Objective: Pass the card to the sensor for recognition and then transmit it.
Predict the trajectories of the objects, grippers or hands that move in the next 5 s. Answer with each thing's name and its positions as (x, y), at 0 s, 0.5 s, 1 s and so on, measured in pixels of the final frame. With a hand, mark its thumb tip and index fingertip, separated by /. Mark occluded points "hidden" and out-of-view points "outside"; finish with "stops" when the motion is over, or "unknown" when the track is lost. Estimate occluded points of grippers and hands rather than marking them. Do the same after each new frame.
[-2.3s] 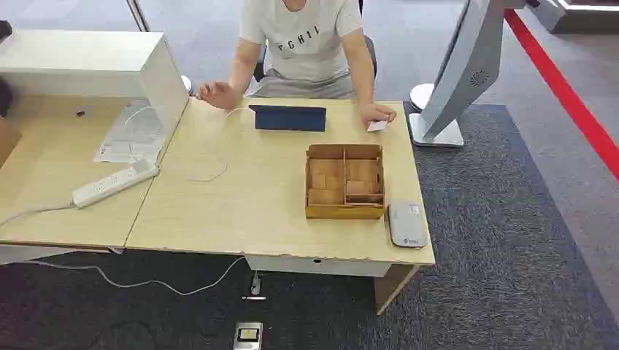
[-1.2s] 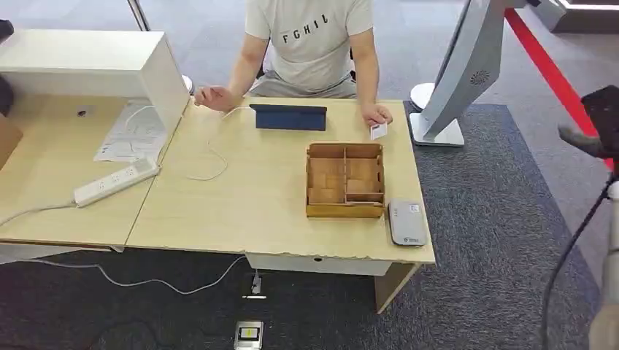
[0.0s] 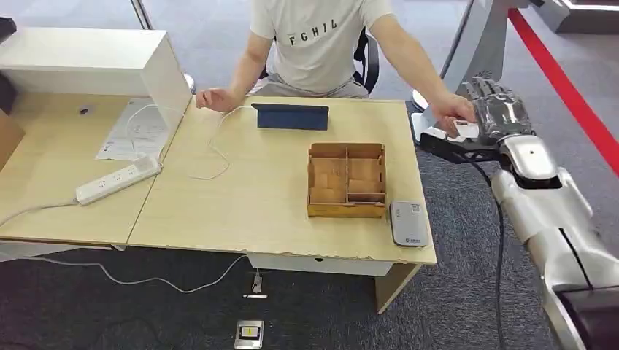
white ID card: (467, 129) (469, 131) (467, 131) (461, 158) (455, 186) (450, 202) (446, 209) (433, 209) (430, 212) (428, 220) (426, 228)
robot hand: (451, 139)/(465, 84) (464, 132)/(462, 123) (460, 135)/(457, 128) (455, 164)/(451, 157) (450, 192)/(446, 186) (445, 208)/(442, 203) (441, 216)/(438, 211) (429, 215)/(426, 209) (427, 218)/(424, 211) (425, 226)/(422, 219) (424, 236)/(420, 229)
human hand on the right: (454, 125)/(469, 121) (456, 128)/(468, 123) (428, 121)/(440, 120) (406, 124)/(415, 126) (383, 128)/(391, 131) (374, 130)/(381, 133) stops

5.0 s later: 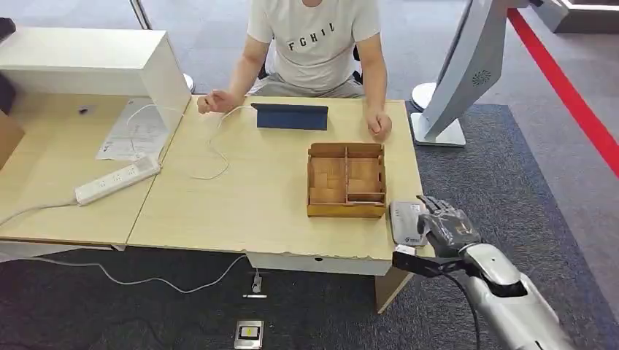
white ID card: (426, 228) (430, 225) (436, 176) (429, 102) (399, 98) (383, 88) (367, 95) (358, 112) stops
robot hand: (424, 236)/(420, 229) (428, 233)/(424, 227) (432, 184)/(428, 177) (424, 110)/(419, 101) (399, 119)/(392, 103) (389, 133)/(379, 96) (392, 133)/(386, 92) (422, 147)/(419, 116) (438, 184)/(439, 145) (416, 205)/(409, 145) (384, 210)/(373, 147)
human hand on the right: (374, 129)/(381, 132) (374, 129)/(381, 132) (374, 128)/(381, 132) (370, 98)/(382, 99) (365, 77)/(380, 79) (364, 79)/(377, 80) (357, 94)/(367, 96) (349, 112)/(358, 117) outside outside outside

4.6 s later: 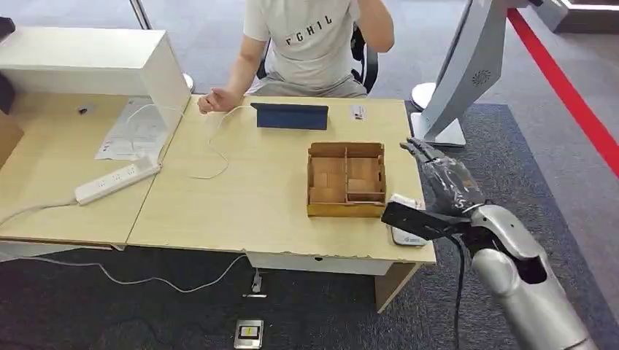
robot hand: (411, 210)/(400, 145) (377, 210)/(366, 148) (364, 217)/(355, 161) (358, 230)/(350, 177) (356, 229)/(349, 177) (355, 231)/(349, 180) (356, 233)/(349, 184) (357, 233)/(352, 185) (358, 229)/(350, 191) (357, 220)/(350, 204) (350, 221)/(347, 205)
human hand on the right: outside outside outside outside (328, 12)/(326, 5) (320, 39)/(318, 38) (309, 76)/(308, 83) stops

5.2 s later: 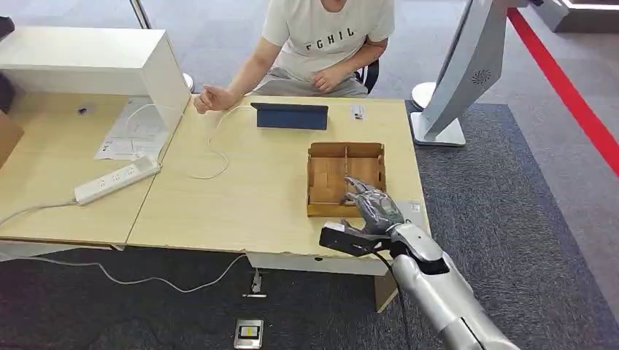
wooden organizer box: (345, 181) (345, 181) (345, 181) (345, 181) (345, 181) (350, 189) stops
pale key card: (365, 203) (365, 203) (365, 203) (365, 203) (365, 203) (367, 213) (368, 214) (355, 185) (349, 149) (346, 111) (352, 112)
robot hand: (346, 224)/(344, 201) (351, 235)/(343, 183) (355, 233)/(348, 181) (360, 230)/(352, 180) (363, 230)/(355, 181) (367, 217)/(361, 210) (366, 217)/(360, 212) (355, 184)/(349, 177) (350, 148)/(345, 141) (347, 110)/(341, 103) (353, 119)/(347, 104)
human hand on the right: (313, 74)/(311, 82) (313, 74)/(311, 82) (314, 74)/(312, 82) (314, 74)/(312, 82) (314, 74)/(312, 82) (314, 74)/(312, 82) (314, 74)/(312, 82) (315, 74)/(313, 82) (328, 72)/(322, 74) (344, 70)/(334, 63) (346, 97)/(352, 104)

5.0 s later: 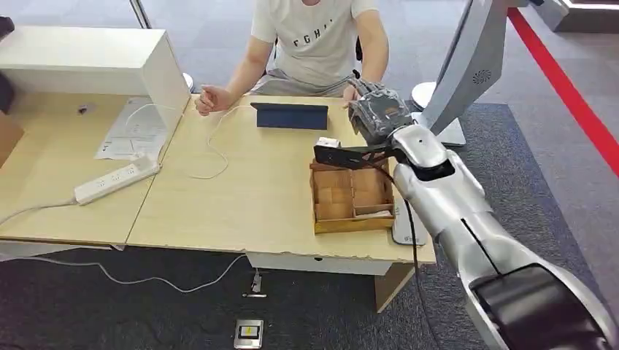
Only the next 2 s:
pale key card: (352, 112) (364, 103) (361, 109) (359, 115) (357, 119)
robot hand: (353, 119)/(347, 104) (348, 152)/(342, 110) outside outside outside
human hand on the right: (346, 97)/(352, 104) (354, 95)/(364, 100) (352, 101)/(359, 107) (351, 106)/(355, 114) (349, 111)/(351, 120)

